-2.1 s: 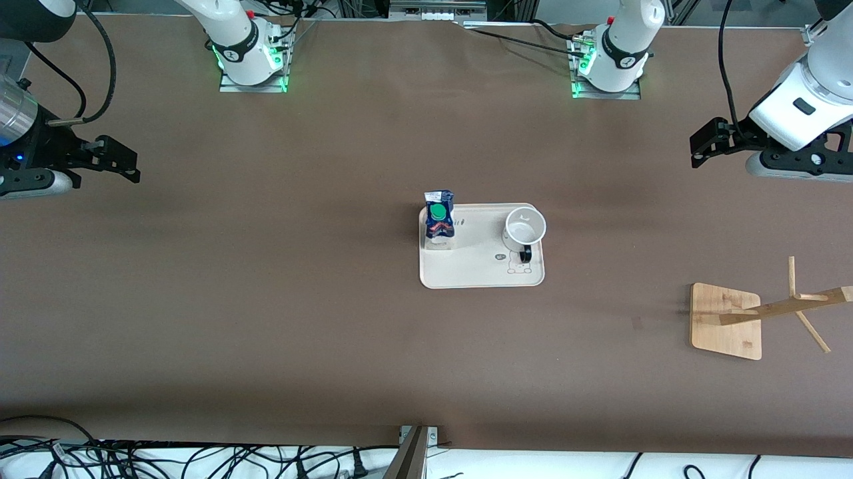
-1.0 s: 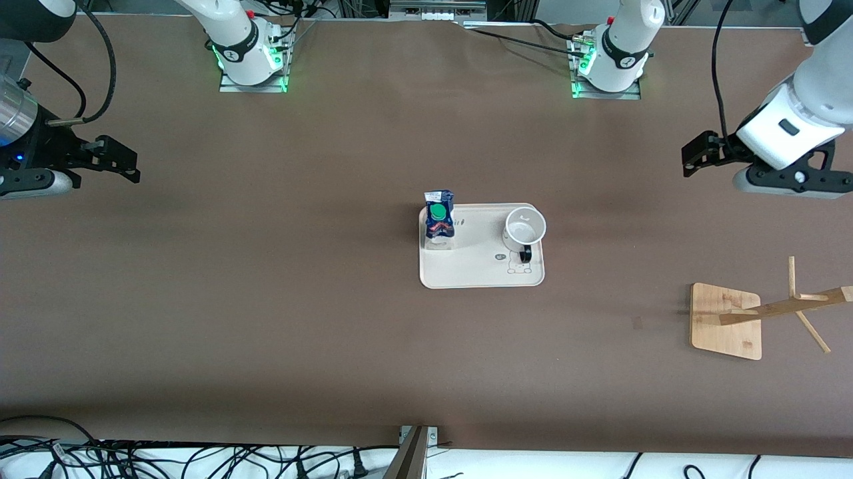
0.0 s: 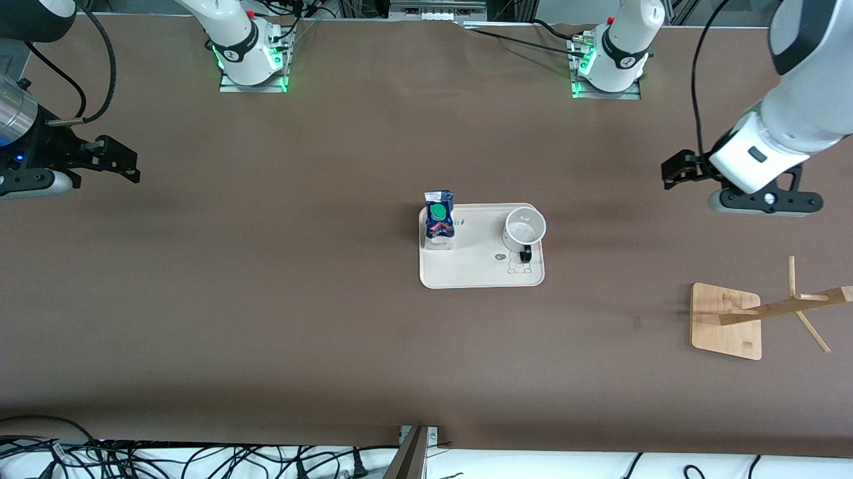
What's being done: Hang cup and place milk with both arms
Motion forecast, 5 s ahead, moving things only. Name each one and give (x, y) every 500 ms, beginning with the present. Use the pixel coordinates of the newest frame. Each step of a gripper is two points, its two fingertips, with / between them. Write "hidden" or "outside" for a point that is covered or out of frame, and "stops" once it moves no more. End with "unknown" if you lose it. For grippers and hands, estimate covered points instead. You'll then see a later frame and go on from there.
white smiley mug: (524, 230) (524, 230) (524, 230) (529, 232) (550, 241) (570, 250) (629, 265) (707, 273) (768, 270) (795, 275) (785, 314)
robot's left gripper: (668, 184)/(720, 187) (582, 226)/(626, 229) (514, 229)/(547, 228) (490, 222)/(515, 218) (501, 221)/(508, 220) (510, 235)/(512, 234) (611, 257)/(614, 257) (701, 260)/(704, 261) (753, 253)/(755, 254) (777, 250)/(780, 251) (765, 235)/(792, 239)
robot's right gripper: (81, 183)/(135, 178) (81, 183)/(135, 178) (81, 183)/(135, 178) (81, 183)/(135, 178) (81, 183)/(135, 178) (81, 183)/(135, 178) (83, 183)/(138, 178) (118, 184)/(172, 174) (233, 190)/(280, 174) (358, 202)/(402, 193) (418, 201)/(459, 194)

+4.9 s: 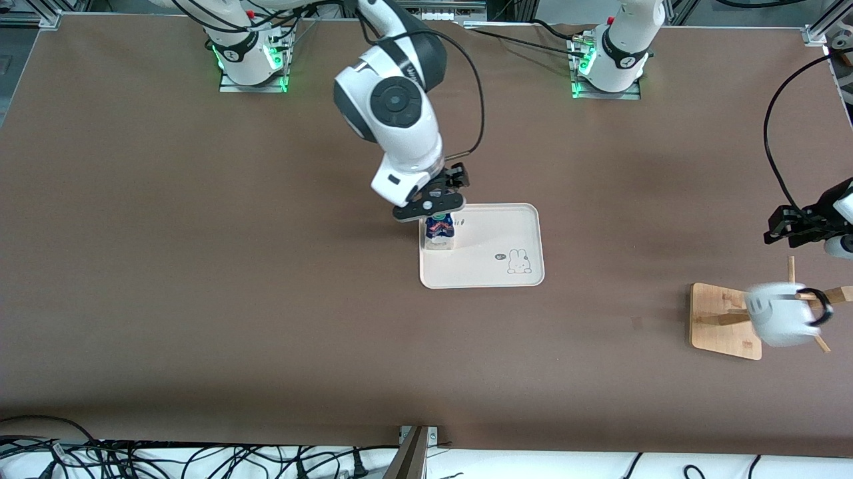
white smiley mug: (785, 314) (785, 314) (785, 314) (785, 313) (781, 304) stops
blue and white milk carton: (439, 218) (439, 220) (439, 223) (433, 226) (378, 249) (273, 272) (239, 259) (235, 251) stops
robot's left gripper: (768, 239)/(788, 242) (760, 187)/(815, 198) (737, 170)/(791, 182) (721, 160)/(776, 168) (718, 160)/(773, 168) (713, 161)/(767, 170) (708, 164)/(761, 173) (710, 155)/(764, 164) (712, 156)/(766, 163) (714, 151)/(767, 157) (717, 160)/(771, 166)
robot's right gripper: (412, 201)/(453, 193) (421, 208)/(460, 202) (429, 215)/(451, 211) (431, 214)/(445, 212) (370, 233)/(385, 230) (262, 264)/(276, 261) (217, 255)/(229, 253) (213, 250)/(232, 247) (193, 253)/(230, 248) (169, 260)/(208, 253) (120, 228)/(167, 219)

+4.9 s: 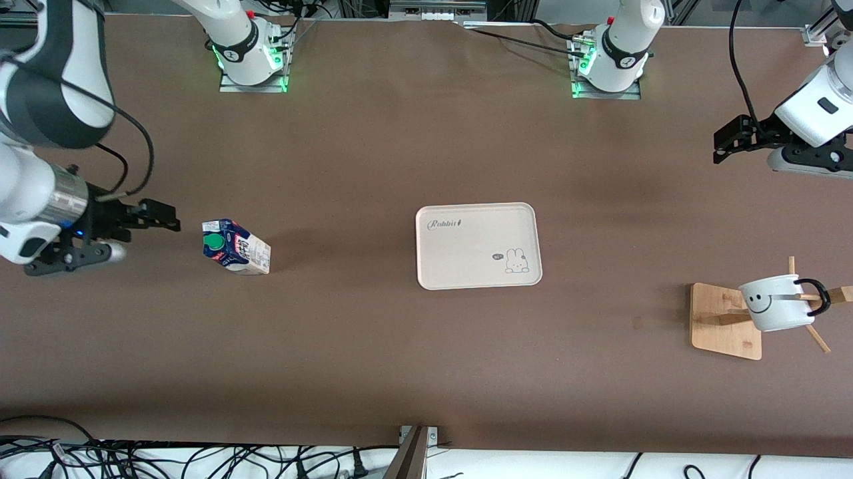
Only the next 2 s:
robot's right gripper: (133, 237)/(178, 228) (93, 191)/(143, 182) (105, 192)/(155, 182) (96, 195)/(148, 185) (83, 195)/(137, 185)

